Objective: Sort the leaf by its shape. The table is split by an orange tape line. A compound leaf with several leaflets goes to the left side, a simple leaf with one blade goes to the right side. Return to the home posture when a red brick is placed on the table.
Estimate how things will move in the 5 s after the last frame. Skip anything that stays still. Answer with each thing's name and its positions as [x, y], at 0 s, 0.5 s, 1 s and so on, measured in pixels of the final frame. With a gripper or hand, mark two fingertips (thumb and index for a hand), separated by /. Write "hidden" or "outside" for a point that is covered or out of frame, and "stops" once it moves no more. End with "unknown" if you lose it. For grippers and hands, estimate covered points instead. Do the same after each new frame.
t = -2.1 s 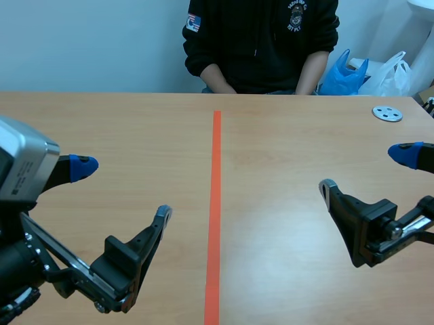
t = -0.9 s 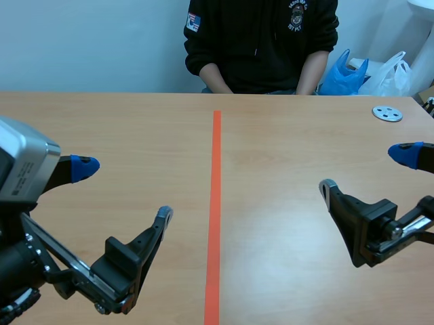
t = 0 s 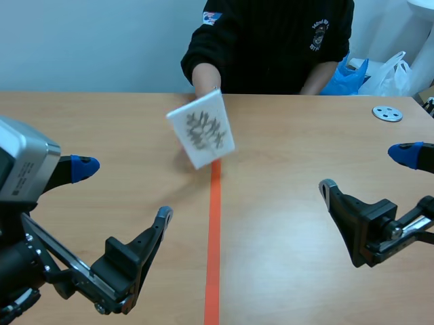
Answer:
large white card with branched leaf: [202, 129] [208, 160] [214, 191] [214, 191] [214, 191] [214, 191] [214, 191] [214, 191] [213, 191] [216, 190] [234, 181]
small white card with oval leaflets: hidden hidden hidden hidden [312, 83] [327, 74] [320, 82] [308, 83] [280, 85] [251, 97] hidden
hand on the left: [218, 129]/[190, 148] [236, 153]/[198, 158] [254, 178]/[207, 169] [277, 86]/[263, 99] [305, 74]/[308, 91] [319, 70]/[326, 82] [312, 76]/[317, 90] [300, 77]/[305, 92] [270, 80]/[278, 92] [242, 92]/[244, 102] outside
hand on the right: outside outside outside [279, 93]/[285, 100] [311, 76]/[319, 89] [334, 71]/[339, 80] [348, 97]/[355, 103] [361, 88]/[366, 95] [390, 58]/[393, 63] [340, 94]/[355, 94] outside
robot's left gripper: [96, 170]/[161, 208] [96, 170]/[161, 208] [96, 170]/[161, 208] [105, 182]/[149, 209] [105, 207]/[147, 233] [56, 194]/[102, 218] stops
robot's right gripper: [328, 186]/[392, 156] [328, 186]/[392, 156] [328, 186]/[392, 156] [328, 192]/[392, 161] [352, 204]/[415, 166] [317, 227]/[360, 181] [266, 224]/[305, 182] [207, 219]/[248, 183] [193, 211]/[236, 178] [204, 204]/[224, 189] [210, 201]/[214, 198]

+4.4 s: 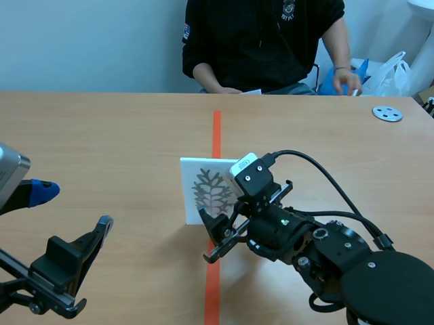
large white card with branched leaf: [212, 192] [230, 183] [248, 175] [394, 149] [422, 156] [415, 150] [403, 155] stops
hand on the left: [242, 92]/[244, 102] outside outside outside outside outside outside outside outside outside [252, 95]/[244, 104]
robot's left gripper: [56, 194]/[102, 218] [56, 193]/[102, 218] [56, 192]/[102, 217] [56, 192]/[102, 217] [56, 192]/[102, 217] [56, 192]/[102, 217] [56, 191]/[102, 215] [56, 191]/[102, 215] [56, 191]/[102, 215] [57, 185]/[103, 209] [55, 183]/[109, 211]
robot's right gripper: [201, 206]/[227, 186] [211, 200]/[215, 198] [244, 184]/[248, 182] [382, 159]/[387, 159] [424, 158]/[429, 159] [412, 153]/[416, 154] [398, 154]/[426, 159] [415, 126]/outside outside [399, 130]/outside [387, 187]/outside

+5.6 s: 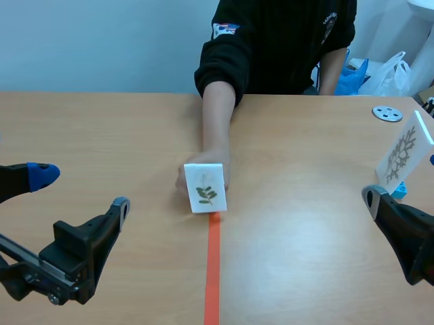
small white card with oval leaflets: [205, 188] [211, 208] [211, 208] [211, 208] [211, 208] [211, 208] [211, 208] [211, 208] [209, 207] [207, 201] [209, 187]
hand on the left: [226, 190]/[186, 196] [235, 210]/[187, 212] outside outside outside outside outside outside outside outside outside
robot's left gripper: [56, 176]/[118, 200] [56, 180]/[120, 200] [56, 180]/[118, 204] [61, 184]/[122, 211] stops
robot's right gripper: [372, 191]/outside [349, 198]/[408, 166] [349, 202]/[407, 165] [311, 213]/[363, 177] [280, 231]/[327, 195] [231, 232]/[275, 200] [201, 224]/[244, 194] [190, 221]/[224, 196] [199, 214]/[216, 202] [205, 219]/[209, 217] [209, 197]/[211, 195]

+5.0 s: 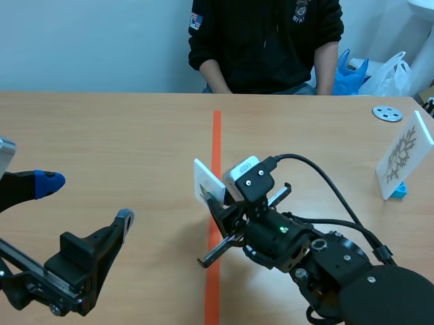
small white card with oval leaflets: [209, 187] [293, 158] [376, 160] [403, 209] [401, 188] [402, 188] [403, 189] [401, 195] stops
robot's right gripper: [209, 197]/[211, 195] [286, 170]/[289, 169] [369, 167]/[373, 167] [399, 211]/[402, 212] [398, 192]/[402, 193] [399, 190]/[402, 191] [401, 190]/[405, 191] [392, 194]/[418, 198] [401, 178]/outside [424, 141]/outside [373, 151]/outside

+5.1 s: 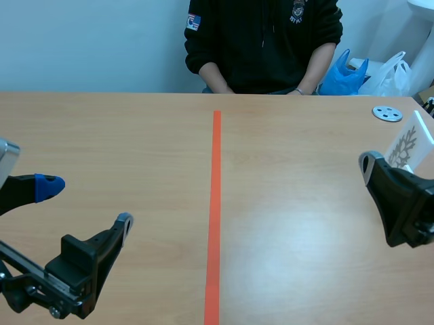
small white card with maple leaf: hidden hidden [212, 202] [211, 209] [210, 215] [210, 215] [210, 215] [210, 215] [210, 215] [211, 216] [213, 218]
hand on the left: outside outside [230, 202]/[194, 213] [229, 147]/[206, 154] [227, 92]/[219, 95] [233, 94]/[225, 101] [236, 94]/[229, 100] [237, 93]/[231, 98] [238, 94]/[231, 99] [237, 94]/[230, 100] [235, 94]/[228, 101]
robot's left gripper: [61, 188]/[121, 215] [61, 188]/[121, 215] [61, 188]/[121, 215] [57, 186]/[126, 216] [57, 182]/[125, 212] [59, 177]/[122, 201] [102, 199]/[148, 226] [145, 197]/[184, 229] [183, 201]/[221, 233] [195, 206]/[229, 238] [207, 216]/[220, 227]
robot's right gripper: [369, 157]/outside [362, 183]/[432, 161] [336, 198]/[401, 174] [336, 190]/[401, 166] [336, 190]/[402, 166] [335, 192]/[401, 166] [335, 192]/[402, 166] [336, 190]/[402, 164] [336, 188]/[403, 162] [337, 185]/[404, 159] [337, 183]/[405, 158]

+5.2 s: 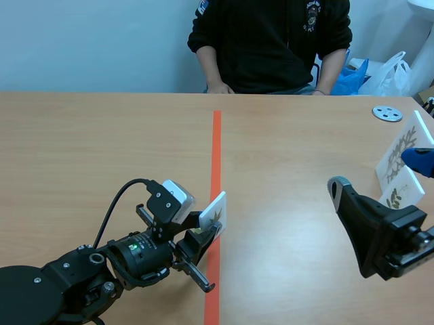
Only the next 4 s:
small white card with maple leaf: [214, 219] [216, 221] [127, 140] [76, 142] [51, 153] [44, 168] [39, 177] stops
hand on the left: [235, 94]/[227, 101] [235, 94]/[227, 101] [250, 96]/[241, 105] outside outside outside outside outside outside
robot's left gripper: [211, 220]/[216, 223] [212, 220]/[213, 221] [132, 145]/[133, 145] [75, 140]/[76, 140] [49, 152]/[50, 152] [40, 170]/[41, 170] [24, 170]/[46, 169] outside/[36, 160] [34, 130]/[85, 136]

